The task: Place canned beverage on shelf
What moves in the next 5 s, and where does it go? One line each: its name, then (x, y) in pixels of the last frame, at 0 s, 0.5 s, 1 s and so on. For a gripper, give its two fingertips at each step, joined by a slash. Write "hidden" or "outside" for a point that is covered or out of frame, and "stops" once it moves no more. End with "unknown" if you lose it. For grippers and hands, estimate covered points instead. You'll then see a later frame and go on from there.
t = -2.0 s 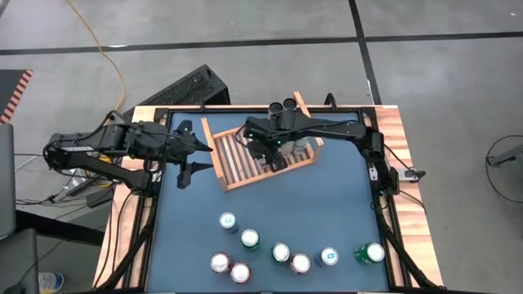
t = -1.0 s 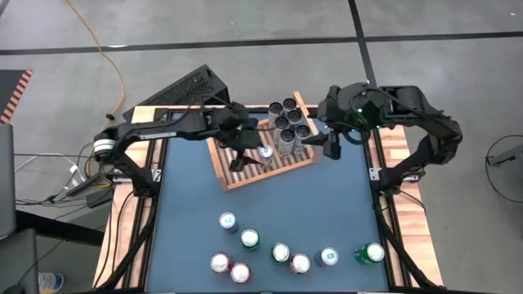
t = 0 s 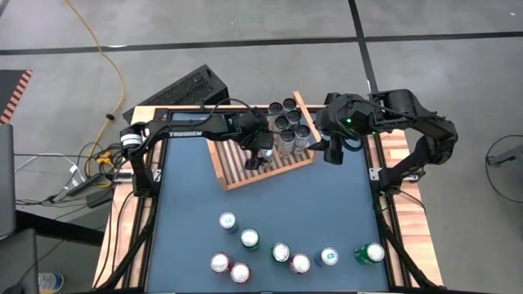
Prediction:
slim blue can: (266, 157) (266, 157) (266, 154) (266, 132) (263, 122) hidden hidden hidden hidden hidden hidden
robot's left gripper: (272, 144)/(269, 161) (269, 148)/(267, 160) (268, 144)/(269, 154) (263, 123)/(270, 132) (255, 114)/(264, 119) (251, 114)/(262, 117) (248, 118)/(260, 120) stops

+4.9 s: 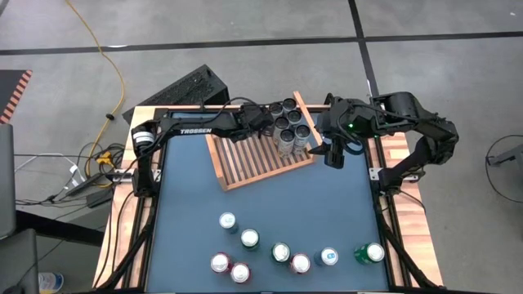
robot's left gripper: (250, 117)/(261, 120) (250, 117)/(263, 122) (254, 116)/(268, 122) (254, 115)/(267, 122) (251, 117)/(261, 127) (258, 128)/(258, 129) (266, 131)/(266, 131) (267, 122)/(267, 122) (264, 119)/(264, 120) (259, 114)/(256, 126) (260, 113)/(255, 127)

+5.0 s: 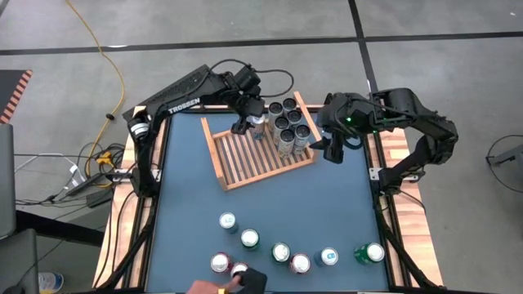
robot's left gripper: (260, 113)/(255, 127) (261, 111)/(257, 125) (261, 116)/(257, 129) (261, 118)/(260, 128) (258, 115)/(261, 125) (258, 113)/(265, 122) stops

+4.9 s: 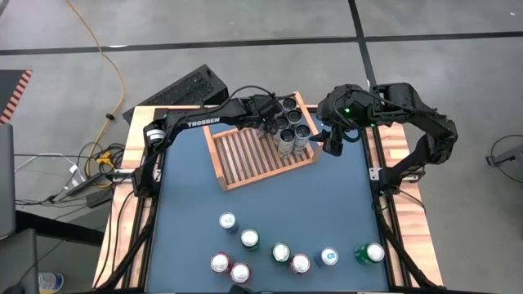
slim blue can: (229, 223) (229, 223) (229, 223) (229, 223) (229, 223) (229, 223) (229, 222) (227, 220) (231, 195) (231, 170) (236, 167)
robot's left gripper: (254, 113)/(267, 120) (257, 106)/(270, 116) (233, 144)/(232, 162) (233, 192)/(231, 212) (236, 209)/(232, 228) (234, 213)/(231, 231) (235, 212)/(233, 227) (234, 213)/(234, 225) (229, 188)/(230, 201) (233, 155)/(234, 169) (235, 154)/(233, 167)
robot's right gripper: (313, 134)/(317, 117) (316, 135)/(319, 118) (317, 135)/(318, 118) (317, 135)/(318, 118) (317, 136)/(318, 118) (317, 136)/(318, 118) (317, 136)/(318, 118) (314, 135)/(315, 117) (292, 147)/(288, 130) (255, 161)/(250, 146) (262, 162)/(258, 147)

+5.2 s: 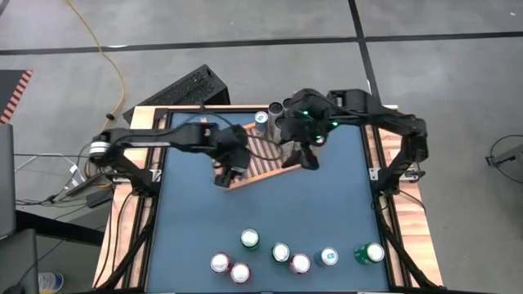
slim blue can: (240, 168) (248, 164) (256, 161) (262, 157) stops
robot's left gripper: (246, 161)/(243, 173) (270, 155)/(269, 167) (266, 149)/(268, 160) (265, 144)/(269, 160) (264, 137)/(268, 153) (225, 123)/(233, 140) (208, 118)/(218, 134) stops
robot's right gripper: (283, 161)/(280, 146) (306, 156)/(305, 140) (306, 159)/(304, 143) (306, 158)/(304, 142) (299, 156)/(296, 140) (265, 157)/(261, 141) (260, 157)/(257, 144) (260, 154)/(257, 141) (260, 157)/(257, 144) (261, 156)/(259, 146) (263, 153)/(262, 146)

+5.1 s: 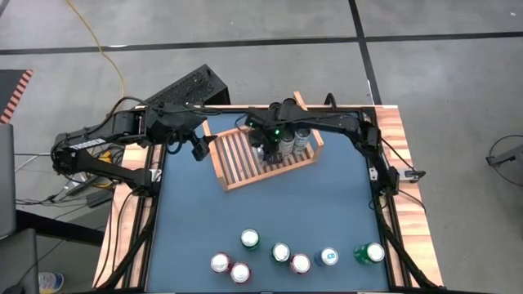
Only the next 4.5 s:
slim blue can: (261, 153) (266, 141) stops
robot's left gripper: (209, 118)/(218, 135) (207, 117)/(217, 134) (207, 117)/(217, 134) (207, 116)/(216, 133) (207, 116)/(216, 133) (207, 116)/(216, 133) (207, 116)/(216, 133) (206, 116)/(216, 133) (213, 125)/(218, 144) (215, 130)/(218, 149)
robot's right gripper: (265, 150)/(263, 144) (265, 139)/(264, 132) (267, 138)/(266, 131) (266, 135)/(265, 128) (268, 136)/(266, 127) (268, 137)/(267, 126) (270, 138)/(269, 127) (269, 128)/(268, 117) (291, 151)/(290, 137) (309, 215)/(313, 201)

